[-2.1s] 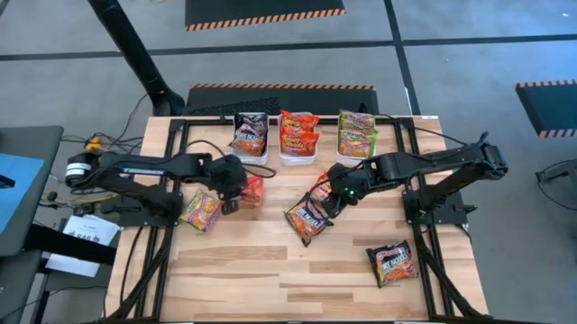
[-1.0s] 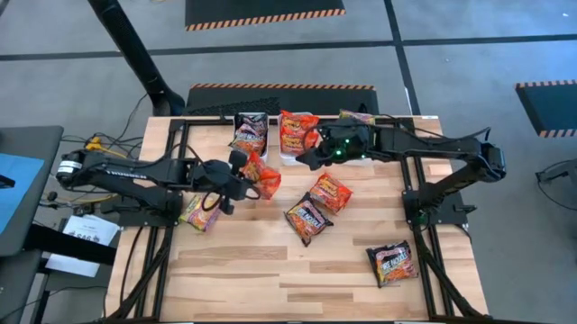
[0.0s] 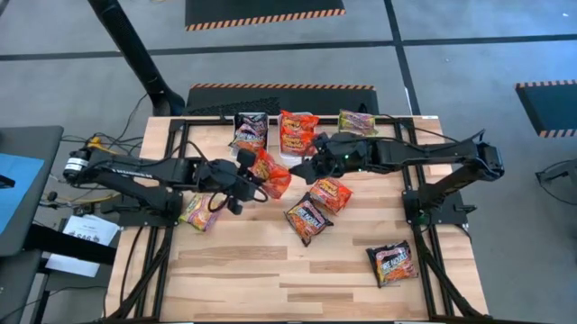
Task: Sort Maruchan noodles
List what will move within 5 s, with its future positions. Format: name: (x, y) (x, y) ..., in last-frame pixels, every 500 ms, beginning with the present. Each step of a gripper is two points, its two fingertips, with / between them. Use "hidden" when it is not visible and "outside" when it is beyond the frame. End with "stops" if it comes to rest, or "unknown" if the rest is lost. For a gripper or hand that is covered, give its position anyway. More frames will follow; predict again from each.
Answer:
red noodle packet: (270, 174) (273, 174) (275, 173) (276, 173) (282, 170) (291, 166) (295, 149) (299, 137) (296, 139) stops
robot's left gripper: (266, 182)/(266, 182) (272, 179)/(272, 180) (272, 178)/(272, 178) (274, 177)/(274, 177) (274, 178)/(274, 181) (275, 173)/(275, 183) (274, 158)/(275, 167) (268, 142)/(271, 150) (263, 131)/(267, 138) stops
robot's right gripper: (289, 170)/(293, 167) (284, 176)/(290, 173) (286, 174)/(291, 171) (287, 175)/(290, 173) (288, 174)/(288, 174) (290, 169)/(290, 168) (295, 148)/(296, 148) (304, 134)/(304, 134) (305, 136)/(305, 136) (298, 133)/(298, 133) (300, 144)/(301, 143)

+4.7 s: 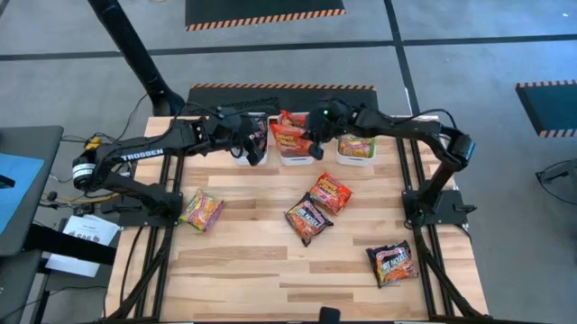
robot's left gripper: (262, 129)/(266, 136) (262, 129)/(266, 136) (262, 129)/(266, 136) (262, 129)/(266, 136) (262, 129)/(266, 136) (260, 132)/(264, 139) (260, 124)/(264, 132) (257, 129)/(260, 137) (254, 137)/(256, 145) (254, 140)/(256, 148) (255, 145)/(258, 153)
robot's right gripper: (299, 137)/(299, 137) (304, 145)/(305, 142) (306, 138)/(309, 132) (290, 148)/(292, 142) (293, 148)/(297, 142) (298, 142)/(301, 136) (317, 156)/(321, 148) (348, 206)/(353, 196) (372, 243)/(377, 230) (394, 265)/(396, 251) (404, 258)/(404, 247)

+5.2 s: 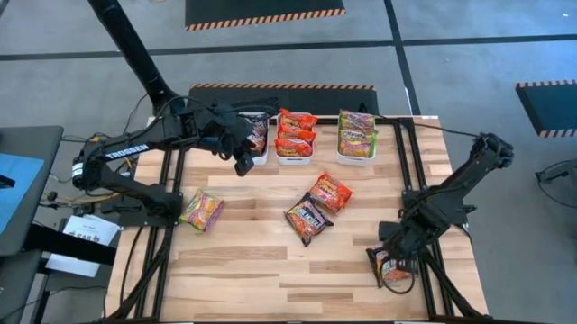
black noodle packet: (392, 264) (392, 264) (392, 264) (393, 265) (391, 267) (382, 268) (367, 261) (344, 234) (317, 194) (306, 177) (298, 165)
robot's left gripper: (256, 146)/(260, 153) (257, 149)/(261, 156) (257, 150)/(261, 156) (259, 151)/(263, 157) (263, 160)/(267, 166) (264, 163)/(267, 170) (264, 163)/(266, 170) (260, 161)/(265, 169) (268, 161)/(273, 168) (280, 150)/(284, 156) (280, 146)/(285, 151)
robot's right gripper: (401, 257)/(401, 246) (396, 255)/(396, 245) (399, 270)/(397, 255) (395, 270)/(397, 255) (390, 267)/(392, 262) (382, 267)/(382, 267) (372, 269)/(372, 269) (347, 245)/(347, 245) (321, 199)/(321, 199) (309, 170)/(309, 170) (302, 162)/(302, 162)

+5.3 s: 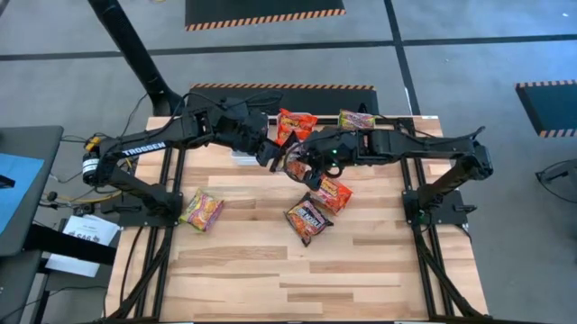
black noodle packet: (294, 157) (290, 157) (289, 156) (272, 140) (250, 132) (247, 134) (248, 138) (249, 140) (251, 141) stops
robot's left gripper: (281, 147)/(286, 152) (282, 151)/(285, 156) (283, 153)/(283, 154) (269, 147)/(269, 147) (229, 121)/(229, 121) (240, 139)/(240, 139) (237, 141)/(237, 141) (240, 139)/(240, 139) (244, 139)/(244, 139) stops
robot's right gripper: (298, 159)/(298, 159) (294, 158)/(294, 158) (293, 160)/(295, 156) (302, 153)/(305, 143) (309, 142)/(311, 130) (314, 131)/(318, 119) (314, 128)/(318, 117) stops

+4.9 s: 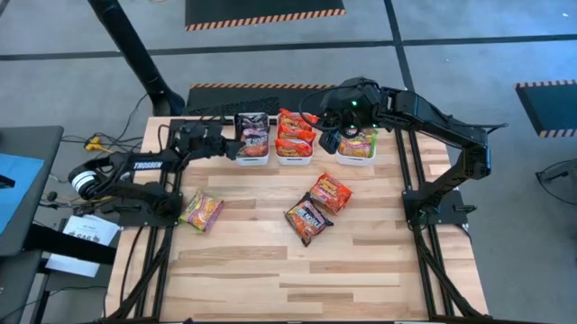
robot's left gripper: (243, 141)/(246, 143) (236, 149)/(239, 150) (241, 140)/(243, 141) (239, 131)/(241, 132) (240, 143)/(242, 144) (241, 150)/(244, 151) (241, 151)/(244, 151) (238, 138)/(240, 140) (230, 125)/(230, 128) stops
robot's right gripper: (312, 126)/(316, 115) (312, 126)/(316, 116) (312, 126)/(316, 116) (312, 125)/(317, 115) (312, 125)/(317, 115) (312, 125)/(316, 115) (312, 125)/(317, 115) (312, 126)/(317, 116) (323, 147)/(332, 138) (336, 178)/(345, 169) (338, 185)/(347, 178)

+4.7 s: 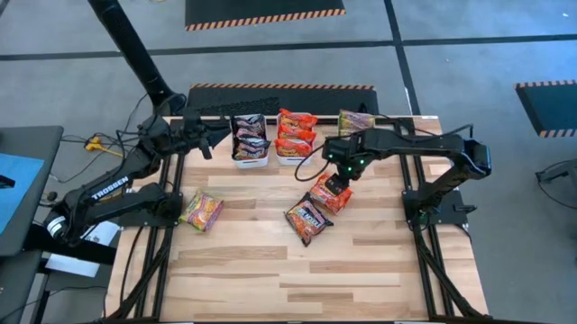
red noodle packet: (330, 193) (330, 193) (330, 193) (330, 193) (330, 193) (332, 193) (332, 187) (332, 181) (325, 165) (313, 130) (301, 108)
robot's right gripper: (336, 186)/(344, 178) (338, 184)/(346, 176) (336, 184)/(344, 177) (334, 187)/(341, 181) (332, 186)/(339, 181) (335, 186)/(336, 186) (335, 187)/(335, 187) (330, 180)/(330, 180) (327, 168)/(327, 168) (320, 125)/(320, 125) (306, 100)/(306, 100)

